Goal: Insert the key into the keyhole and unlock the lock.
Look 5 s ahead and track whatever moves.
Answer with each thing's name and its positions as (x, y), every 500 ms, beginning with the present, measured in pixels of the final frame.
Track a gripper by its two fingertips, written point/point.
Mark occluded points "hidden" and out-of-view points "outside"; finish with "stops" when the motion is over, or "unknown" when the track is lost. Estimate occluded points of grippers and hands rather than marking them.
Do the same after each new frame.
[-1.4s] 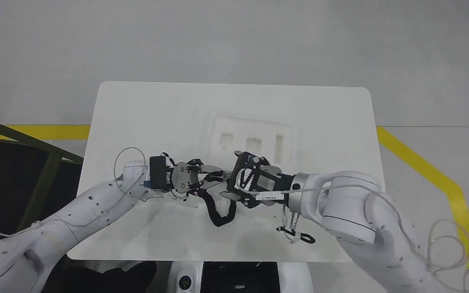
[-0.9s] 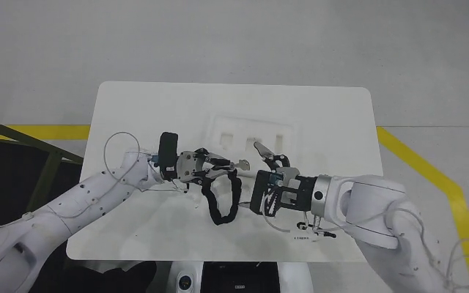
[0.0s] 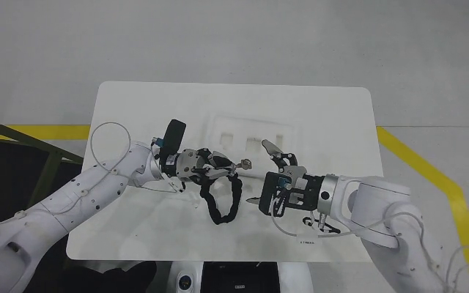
black chain lock: (221, 195) (222, 197) (223, 199) (224, 201) (224, 201) (227, 202) (224, 198) (215, 193) (210, 191) stops
small silver key: (245, 164) (247, 168) (250, 172) (252, 176) (251, 177) (249, 176) (236, 162) (212, 143) (193, 136) (192, 140) (195, 142)
robot's left gripper: (231, 164)/(231, 167) (233, 166)/(233, 168) (239, 173)/(239, 176) (239, 174)/(238, 177) (239, 176)/(239, 178) (238, 177)/(238, 180) (228, 167)/(228, 170) (197, 148)/(197, 150) (179, 143)/(180, 145) (174, 135)/(185, 154) (147, 81)/(177, 125)
robot's right gripper: (248, 204)/(261, 144) (247, 203)/(261, 142) (253, 203)/(255, 148) (251, 181)/(252, 168) (247, 183)/(247, 182) (243, 177)/(243, 176) (241, 194)/(248, 164) (261, 192)/(281, 141) (274, 168)/(305, 126) (280, 149)/(316, 110) (290, 130)/(331, 91)

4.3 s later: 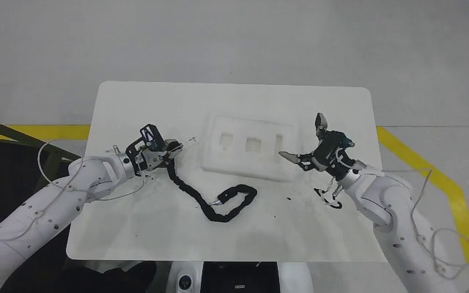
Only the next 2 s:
robot's left gripper: (179, 144)/(181, 147) (160, 105)/(184, 142) (126, 53)/(168, 101) (124, 44)/(167, 95) (124, 44)/(167, 95)
robot's right gripper: (278, 156)/(312, 116) (286, 137)/(324, 99) (298, 117)/(342, 76) (304, 109)/(351, 68) (304, 109)/(351, 68)

